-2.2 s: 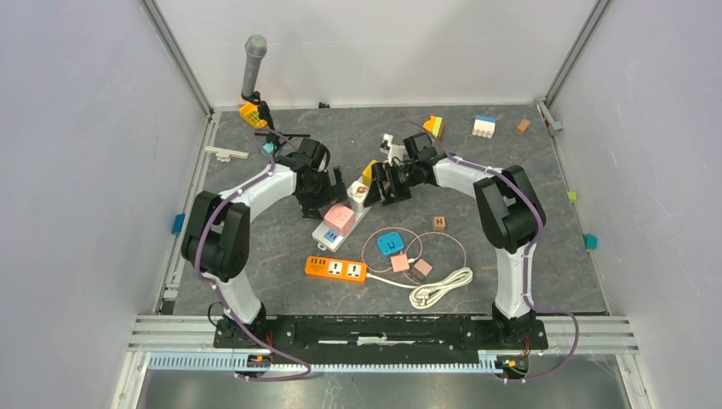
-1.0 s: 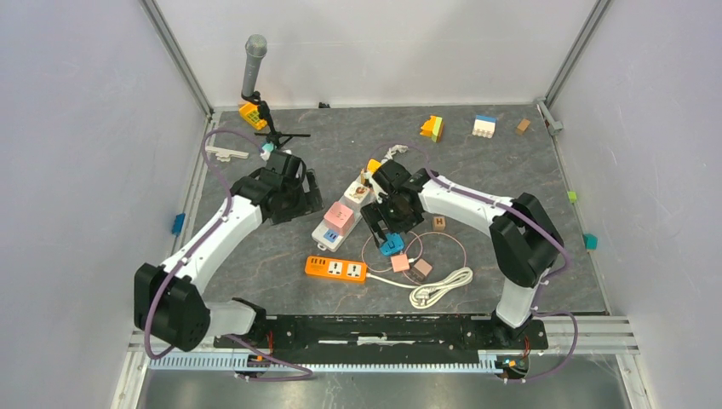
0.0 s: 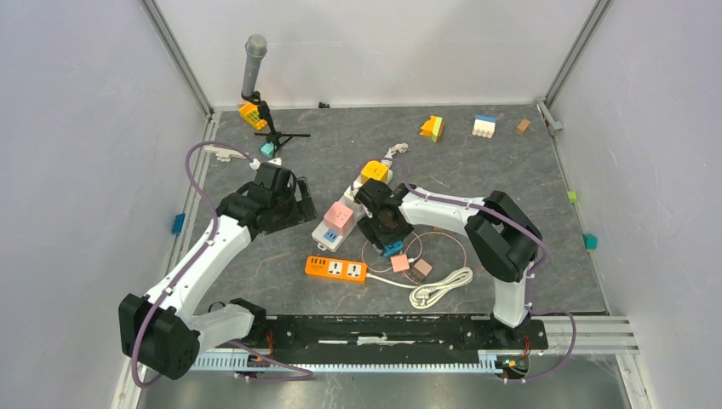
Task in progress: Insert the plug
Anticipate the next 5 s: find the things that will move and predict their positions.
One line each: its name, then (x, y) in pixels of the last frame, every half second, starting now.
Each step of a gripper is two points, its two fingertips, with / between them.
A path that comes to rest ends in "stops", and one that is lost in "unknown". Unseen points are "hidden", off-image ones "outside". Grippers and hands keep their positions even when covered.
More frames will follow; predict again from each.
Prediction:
blue plug adapter: (390, 243) (386, 227) (374, 207) (357, 212) (347, 218) stops
robot's left gripper: (284, 224)/(315, 213) (284, 210)/(314, 199) (303, 193)/(331, 181) (340, 223)/(359, 207) (352, 226)/(365, 212) (362, 223)/(367, 218) stops
robot's right gripper: (382, 252)/(400, 239) (375, 230)/(394, 216) (369, 217)/(385, 200) (359, 224)/(368, 203) (350, 229)/(356, 206) stops

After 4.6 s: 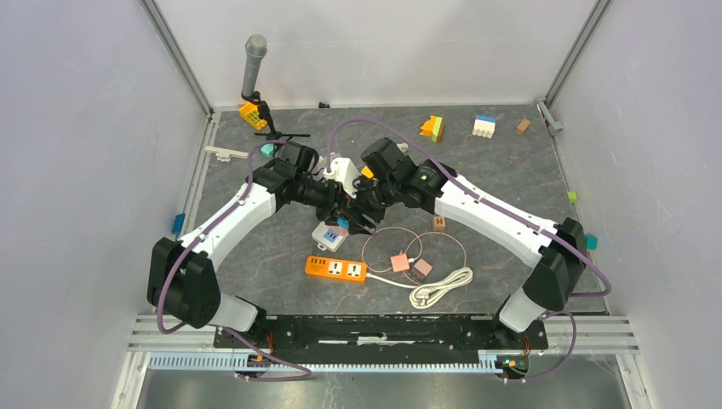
blue plug adapter: (344, 221) (343, 220) (333, 215) (324, 209) (330, 209) stops
robot's left gripper: (361, 225)/(365, 222) (358, 222)/(362, 220) (335, 210)/(340, 209) (327, 209)/(332, 210) (333, 211)/(338, 212) (339, 211)/(343, 213) (337, 210)/(342, 213) (337, 212)/(342, 214) (337, 212)/(342, 214) (336, 212)/(341, 215) (327, 209)/(344, 217)
robot's right gripper: (349, 230)/(355, 208) (348, 233)/(357, 202) (365, 225)/(379, 200) (377, 225)/(394, 204) (380, 229)/(397, 210) stops

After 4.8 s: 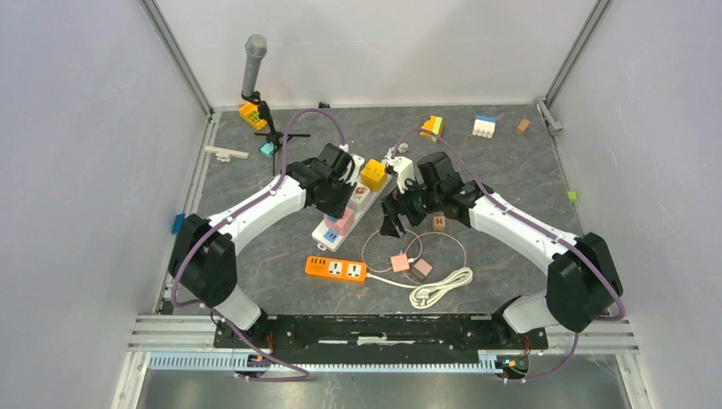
robot's left gripper: (335, 212)/(341, 215) (324, 201)/(343, 209) (326, 200)/(338, 205) (330, 202)/(336, 205) (330, 203)/(336, 205) (332, 203)/(338, 206) (323, 204)/(340, 212) (320, 178)/(350, 188) (339, 207)/(367, 217) (370, 239)/(395, 255) (410, 258)/(430, 272)
robot's right gripper: (381, 231)/(399, 212) (381, 231)/(399, 212) (381, 231)/(398, 213) (381, 231)/(398, 213) (381, 231)/(398, 213) (381, 231)/(398, 213) (381, 230)/(398, 212) (388, 223)/(409, 205) (397, 223)/(420, 208) (418, 236)/(442, 233) (437, 234)/(462, 239)

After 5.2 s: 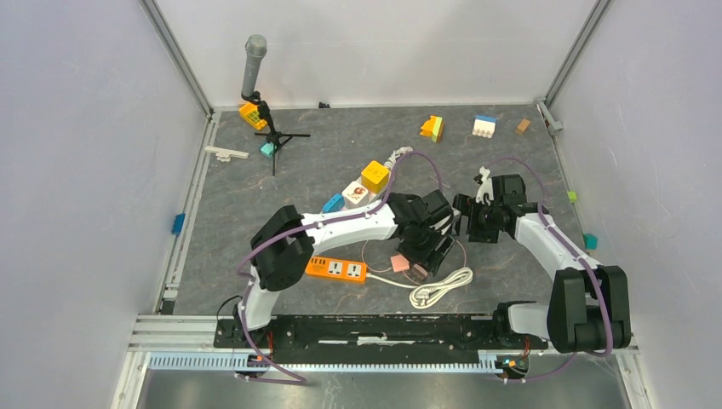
brown plug cube: (421, 269) (421, 269) (424, 270) (423, 266) (408, 238) (373, 205) (364, 209) (359, 209) (359, 209) (362, 210) (370, 215)
robot's left gripper: (415, 263)/(435, 276) (417, 264)/(437, 278) (421, 265)/(434, 275) (421, 262)/(433, 271) (409, 224)/(422, 232) (363, 196)/(377, 198) (360, 201)/(371, 208) (356, 197)/(365, 208) (358, 198)/(366, 210) (346, 185)/(367, 211) (316, 192)/(346, 203)
robot's right gripper: (441, 233)/(466, 238) (450, 239)/(477, 246) (454, 243)/(482, 250) (455, 242)/(484, 248) (446, 209)/(471, 213) (409, 192)/(430, 188) (387, 182)/(404, 181) (362, 202)/(377, 201) (353, 208)/(361, 209) (355, 209)/(359, 209) (369, 213)/(374, 210)

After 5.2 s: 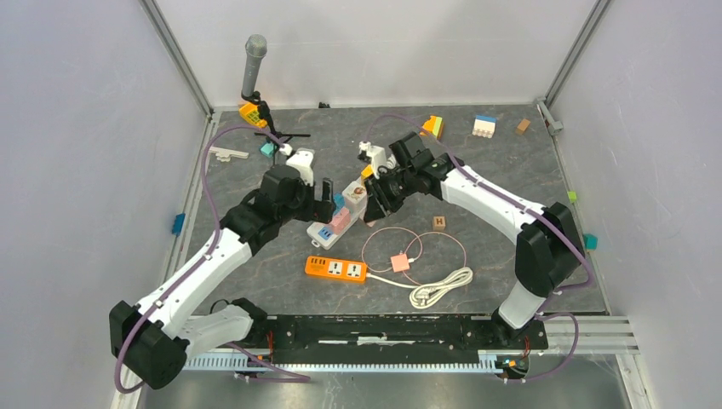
brown plug cube: (371, 218) (356, 242) (353, 258) (355, 265) stops
robot's left gripper: (303, 199)/(334, 205) (268, 222)/(297, 211) (262, 225)/(287, 209) (262, 225)/(288, 209) (264, 225)/(289, 209) (265, 224)/(290, 208) (265, 219)/(289, 202) (270, 196)/(294, 182) (352, 193)/(378, 199) (400, 248)/(416, 274) (396, 245)/(408, 270)
robot's right gripper: (365, 219)/(369, 215) (346, 247)/(348, 241) (349, 262)/(350, 255) (353, 269)/(354, 262) (352, 272)/(354, 265) (353, 275)/(354, 267) (357, 282)/(360, 260) (342, 234)/(355, 206) (393, 223)/(414, 215) (426, 225)/(449, 226) (432, 231)/(456, 232)

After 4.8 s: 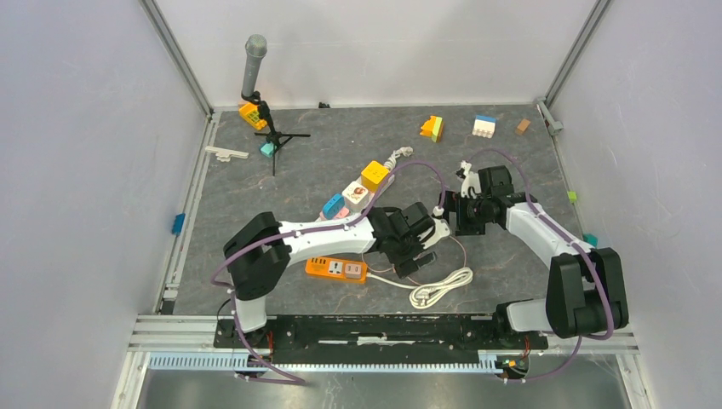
brown plug cube: (353, 270) (353, 270) (353, 270) (353, 270) (353, 270) (353, 270) (353, 270) (356, 271) (380, 273) (389, 274) (389, 274)
pink charger with thin cable: hidden hidden hidden hidden hidden (378, 202) (359, 225) (350, 234) (353, 237) (358, 244) (364, 252)
orange power strip: (336, 269) (336, 269) (336, 269) (336, 269) (336, 269) (336, 269) (336, 269) (339, 269) (362, 270) (371, 270) (372, 270)
coiled white power cord: (439, 288) (439, 288) (439, 288) (439, 288) (439, 288) (439, 288) (439, 288) (441, 289) (464, 292) (473, 293) (474, 293)
robot's left gripper: (395, 246)/(409, 271) (392, 252)/(402, 273) (384, 238)/(393, 252) (384, 206)/(396, 219) (379, 197)/(393, 211) (341, 190)/(371, 200) (282, 210)/(312, 203) (299, 269)/(318, 257) (330, 266)/(342, 259) (341, 262)/(356, 252) (304, 226)/(332, 214)
robot's right gripper: (430, 231)/(454, 232) (433, 231)/(457, 232) (428, 221)/(451, 222) (392, 195)/(407, 195) (385, 203)/(388, 203) (379, 196)/(383, 194) (354, 226)/(358, 221) (349, 237)/(352, 232) (350, 236)/(353, 230) (361, 245)/(364, 239) (365, 256)/(368, 249)

